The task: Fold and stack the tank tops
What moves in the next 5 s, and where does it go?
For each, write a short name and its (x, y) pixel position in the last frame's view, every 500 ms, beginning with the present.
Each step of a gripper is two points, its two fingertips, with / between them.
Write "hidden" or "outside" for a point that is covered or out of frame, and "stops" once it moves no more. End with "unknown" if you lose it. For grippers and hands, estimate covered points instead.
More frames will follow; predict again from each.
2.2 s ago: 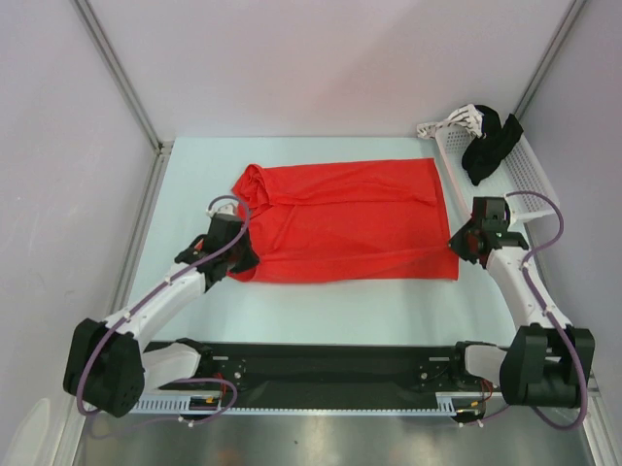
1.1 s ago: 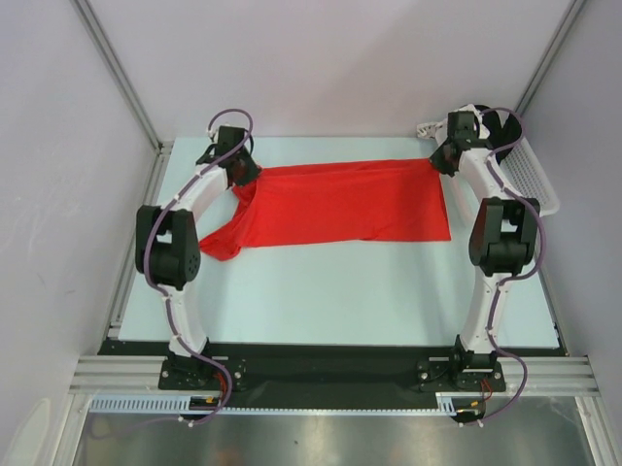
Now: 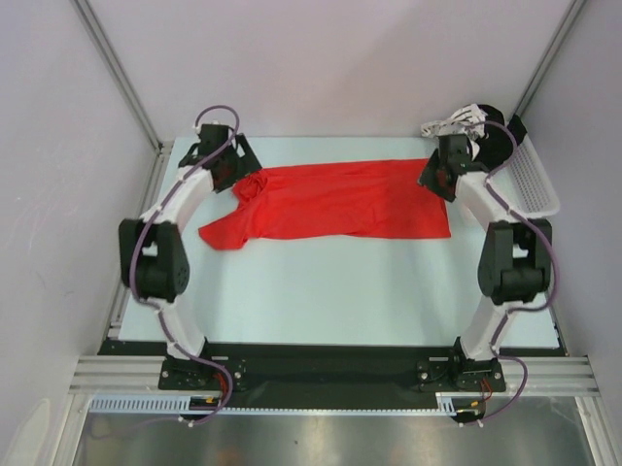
red tank top: (335, 202) (335, 202) (335, 203) (335, 208) (333, 225) (334, 240) (334, 240) (334, 241) (333, 244) (328, 244) (328, 244)
robot's left gripper: (233, 183)/(259, 168) (242, 238)/(267, 223) (239, 257)/(262, 238) (227, 259)/(244, 237) (241, 177)/(250, 163) (243, 182)/(260, 161) (224, 223)/(242, 202) (251, 197)/(262, 186) (279, 165)/(279, 165) (279, 181)/(297, 163) (256, 235)/(282, 222)
robot's right gripper: (423, 185)/(440, 194) (426, 226)/(443, 237) (428, 221)/(436, 231) (426, 248)/(426, 248) (356, 308)/(363, 311) (360, 263)/(383, 269) (420, 246)/(441, 256) (423, 264)/(431, 268) (399, 292)/(399, 292) (369, 315)/(388, 318) (385, 307)/(399, 310)

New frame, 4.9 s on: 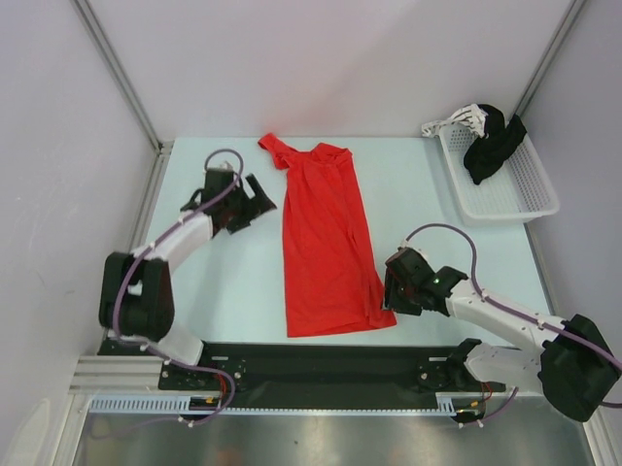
red tank top: (328, 244) (328, 244) (328, 244) (328, 244) (326, 244) (323, 227) (322, 211) (321, 202) (321, 198) stops
robot's left gripper: (251, 223)/(275, 208) (267, 301)/(295, 295) (285, 322)/(306, 318) (288, 332)/(301, 329) (286, 330)/(286, 330) (279, 287)/(279, 287) (282, 230)/(282, 230) (276, 199)/(276, 199) (274, 179)/(287, 173) (257, 220)/(282, 209) (269, 247)/(291, 240)
robot's right gripper: (383, 306)/(398, 309) (383, 315)/(396, 318) (385, 322)/(385, 322) (385, 323)/(385, 323) (384, 322)/(384, 322) (372, 275)/(372, 275) (362, 221)/(362, 221) (360, 187)/(360, 187) (355, 168)/(367, 172) (367, 211)/(384, 218) (359, 234)/(370, 238)

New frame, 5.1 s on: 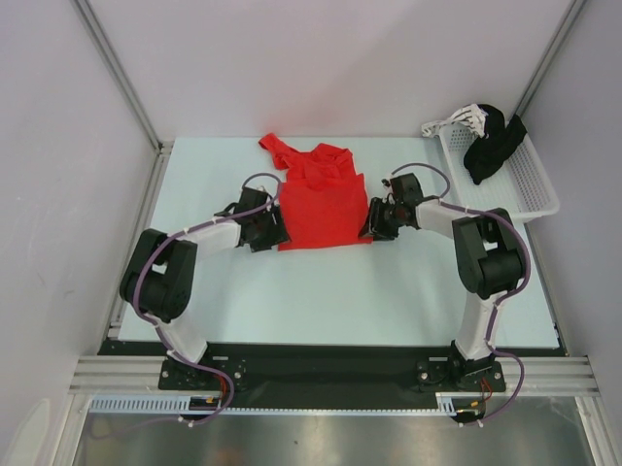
red tank top: (321, 197) (317, 186) (316, 213) (319, 255) stops
robot's left gripper: (271, 246)/(290, 240) (287, 222)/(287, 222) (284, 273)/(284, 273) (259, 322)/(280, 316) (258, 286)/(287, 279) (307, 285)/(335, 287) (321, 299)/(348, 302) (323, 302)/(350, 305) stops
robot's right gripper: (361, 236)/(369, 238) (355, 209)/(355, 209) (359, 269)/(359, 269) (359, 303)/(375, 304) (359, 233)/(374, 236) (346, 200)/(357, 200) (353, 205)/(355, 204) (363, 179)/(366, 179) (352, 183)/(363, 185) (339, 188)/(352, 192) (328, 194)/(339, 198)

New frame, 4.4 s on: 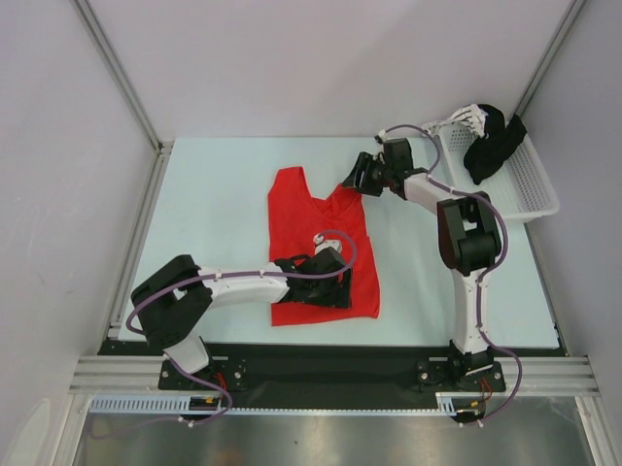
robot's left gripper: (324, 302)/(350, 305) (326, 302)/(352, 305) (325, 303)/(352, 307) (325, 303)/(352, 307) (325, 303)/(351, 307) (325, 303)/(351, 307) (326, 302)/(352, 306) (324, 302)/(351, 306) (278, 287)/(307, 286) (257, 322)/(280, 317) (277, 318)/(292, 315)
robot's right gripper: (343, 186)/(355, 190) (327, 191)/(339, 196) (329, 195)/(338, 199) (328, 184)/(330, 185) (332, 153)/(336, 156) (336, 154)/(348, 163) (324, 170)/(339, 179) (341, 157)/(359, 165) (364, 205)/(377, 209) (368, 289)/(387, 291) (376, 314)/(389, 316)

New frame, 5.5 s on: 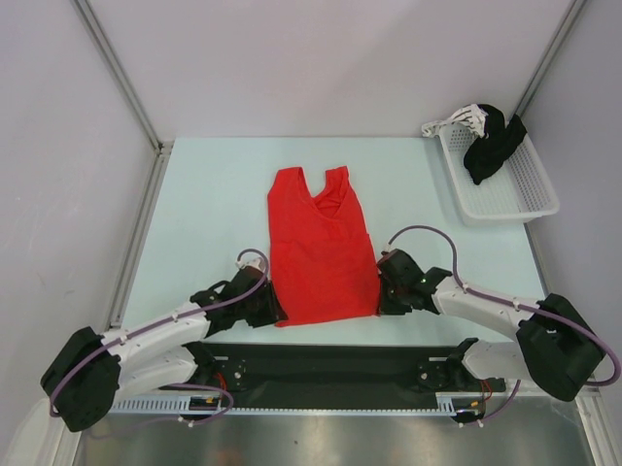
red tank top: (322, 252) (322, 252) (321, 249) (318, 241) (315, 233) (315, 226) (312, 218) stops
robot's left gripper: (277, 319)/(285, 317) (270, 321)/(286, 317) (291, 322)/(291, 322) (277, 330)/(277, 330) (269, 266)/(269, 266) (266, 220)/(266, 220) (262, 197)/(262, 197) (255, 192)/(276, 178) (253, 192)/(277, 179) (263, 218)/(274, 213) (267, 229)/(267, 229)
robot's right gripper: (380, 311)/(380, 311) (386, 312)/(394, 312) (386, 312)/(386, 312) (383, 308)/(383, 308) (375, 247)/(375, 247) (362, 192)/(362, 192) (355, 176)/(355, 176) (349, 164)/(363, 169) (350, 180)/(367, 186) (351, 201)/(362, 204) (359, 209)/(359, 209)

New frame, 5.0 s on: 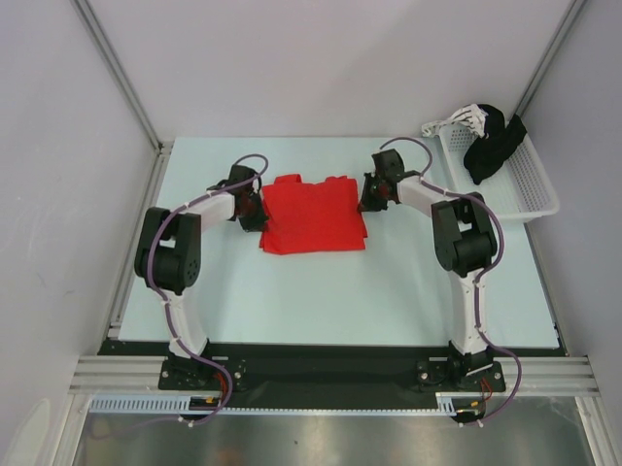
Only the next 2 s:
robot's left gripper: (267, 229)/(267, 229) (245, 241)/(265, 233) (238, 264)/(266, 256) (235, 264)/(261, 263) (236, 267)/(262, 265)
robot's right gripper: (359, 209)/(359, 209) (360, 209)/(373, 212) (397, 230)/(419, 233) (405, 255)/(428, 257) (402, 256)/(428, 259)

